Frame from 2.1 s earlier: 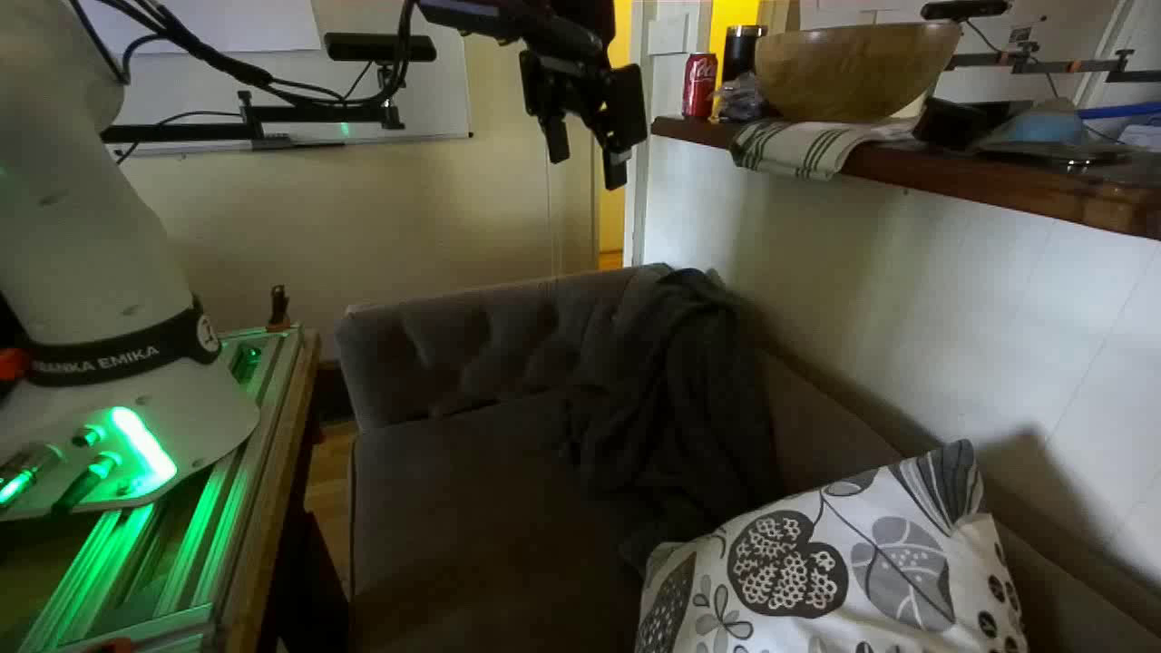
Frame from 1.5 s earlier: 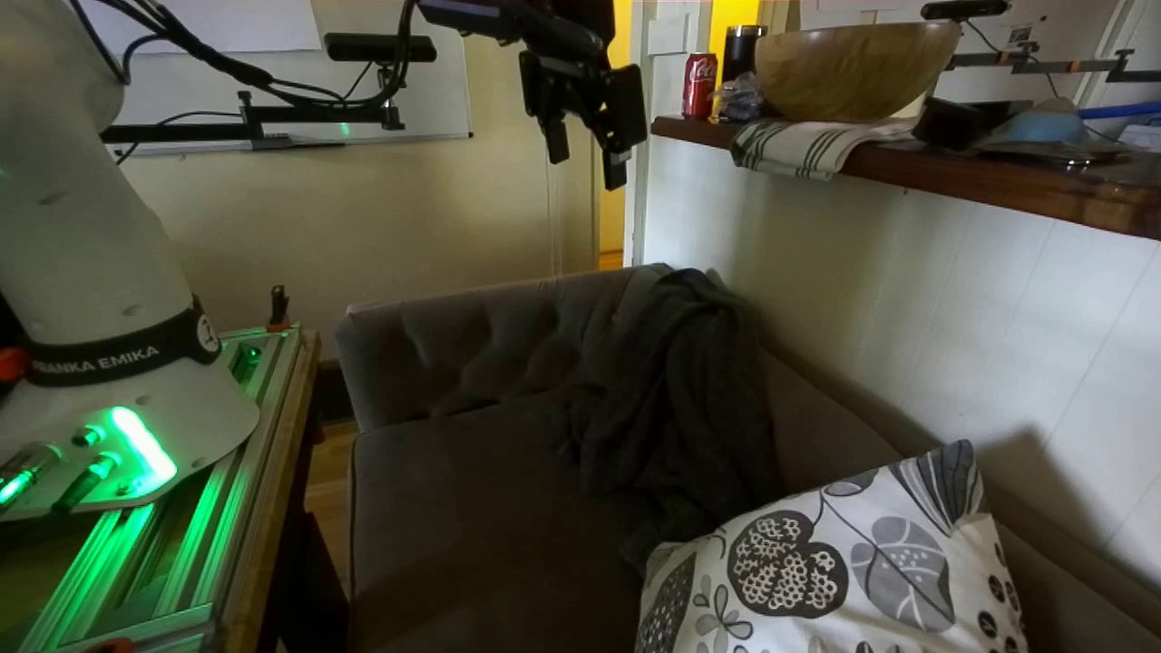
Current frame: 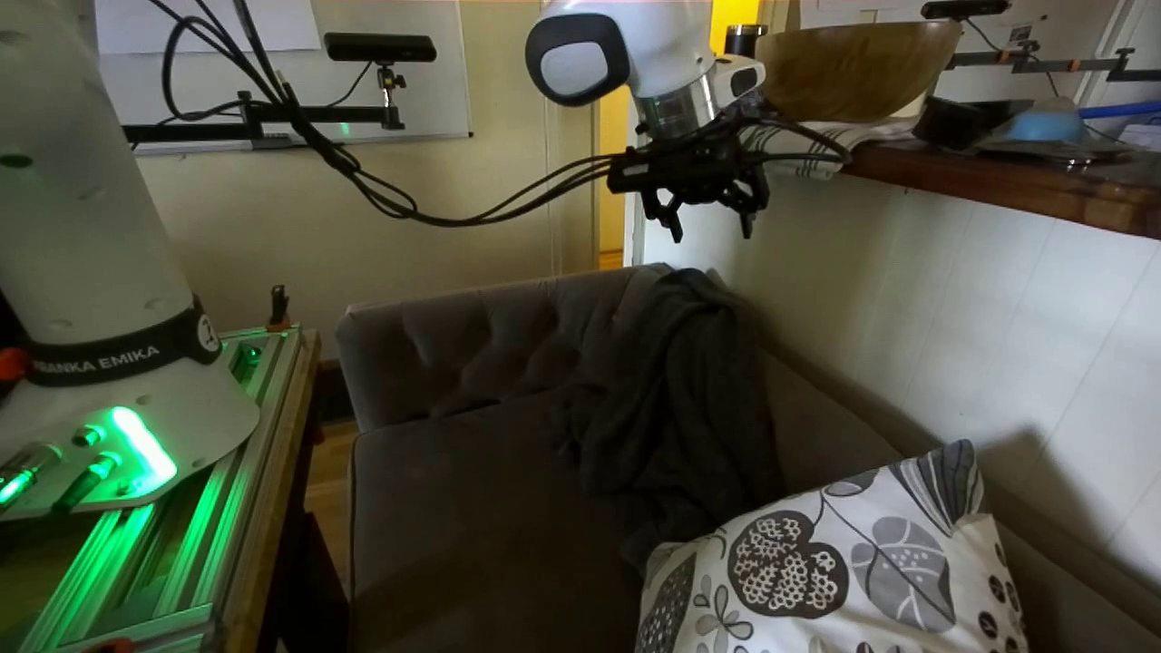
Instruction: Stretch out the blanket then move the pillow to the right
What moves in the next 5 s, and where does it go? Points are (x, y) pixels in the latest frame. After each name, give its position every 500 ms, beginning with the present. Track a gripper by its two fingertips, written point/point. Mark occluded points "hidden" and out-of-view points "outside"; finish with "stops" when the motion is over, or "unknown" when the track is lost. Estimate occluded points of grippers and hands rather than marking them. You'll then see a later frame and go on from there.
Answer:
dark grey blanket: (675, 432) (675, 432) (675, 432) (675, 432) (675, 432) (675, 432) (675, 432) (676, 433) (685, 430) (702, 417) (722, 399)
gripper: (748, 235)/(684, 240) (821, 321)/(746, 318) (765, 394)/(699, 375) (759, 396)/(696, 376) (749, 423)/(690, 405) (773, 429)/(715, 418) (762, 443)/(732, 438) (751, 444)/(749, 444) (771, 425)/(769, 425) (828, 303)/(827, 303) (850, 188)/(849, 188)

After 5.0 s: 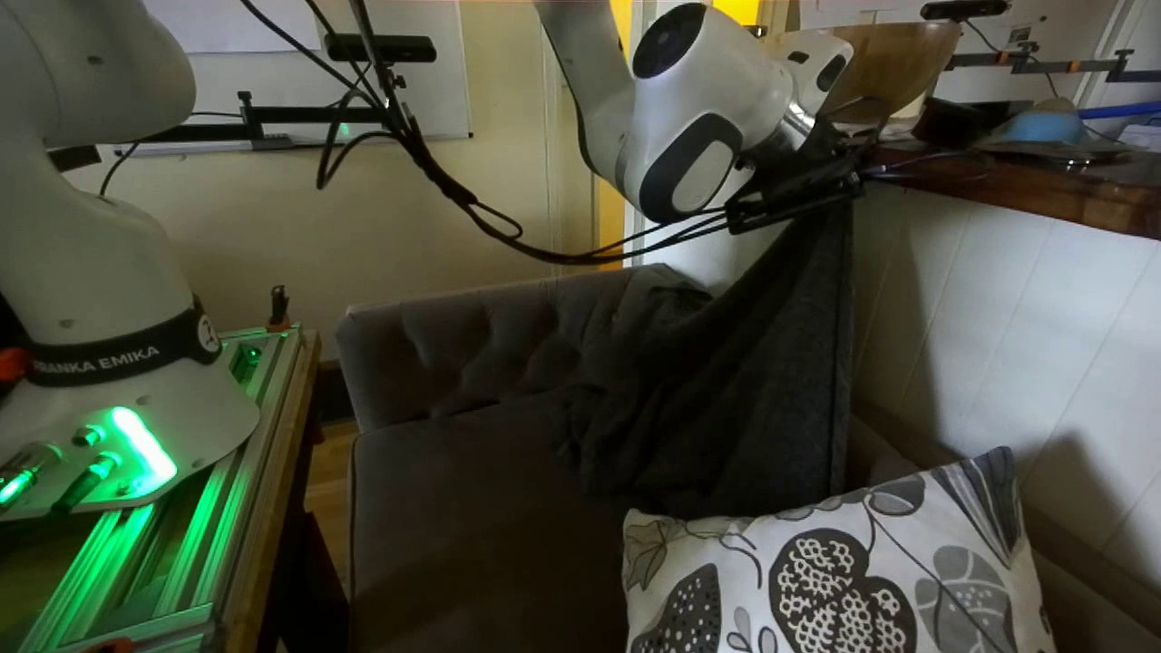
dark grey blanket: (722, 399) (722, 405) (722, 410) (727, 413) (735, 417) (737, 427) (735, 439) (733, 448) stops
gripper: (850, 188)/(849, 188) (847, 205)/(845, 206) (827, 240)/(826, 241) (869, 256)/(866, 258) (928, 250)/(894, 272) (991, 300)/(917, 337) (989, 361)/(899, 384) (988, 368)/(898, 391) (1047, 485)/(932, 494) (958, 515)/(860, 491) (956, 529)/(873, 501)

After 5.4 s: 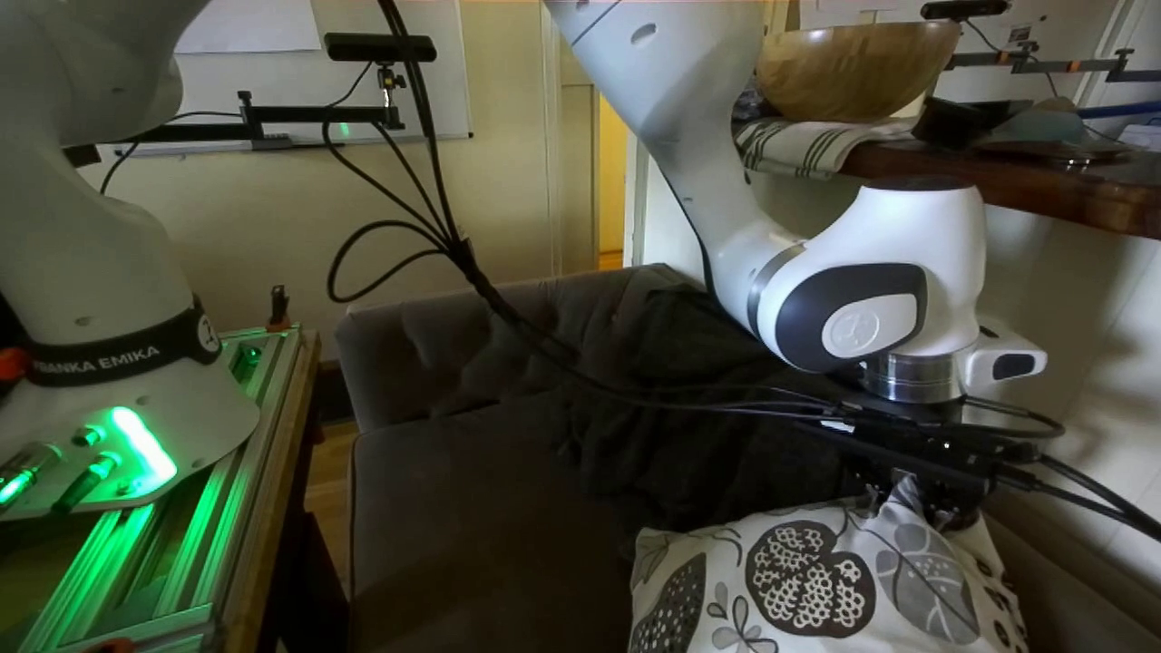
white floral patterned pillow: (829, 591) (854, 595) (880, 599) (905, 600) (921, 588) (951, 583) (980, 578) (1007, 573) (1017, 572) (1027, 564) (1052, 559)
gripper: (930, 528)/(887, 512) (980, 528)/(965, 522) (1087, 546)/(1067, 538) (1128, 568)/(1109, 557) outside outside outside outside outside outside outside

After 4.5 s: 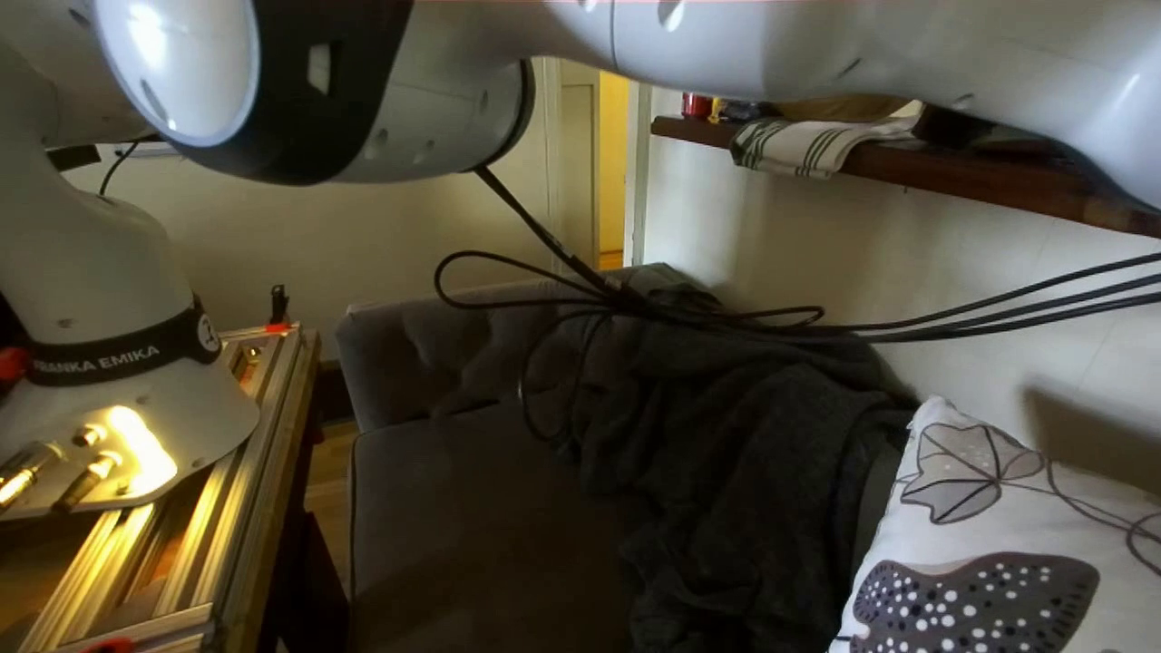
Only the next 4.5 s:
white floral patterned pillow: (1025, 564) (1050, 559) (1089, 562) hidden hidden hidden hidden hidden hidden hidden
gripper: outside outside outside outside outside outside outside outside outside outside/(1154, 547)

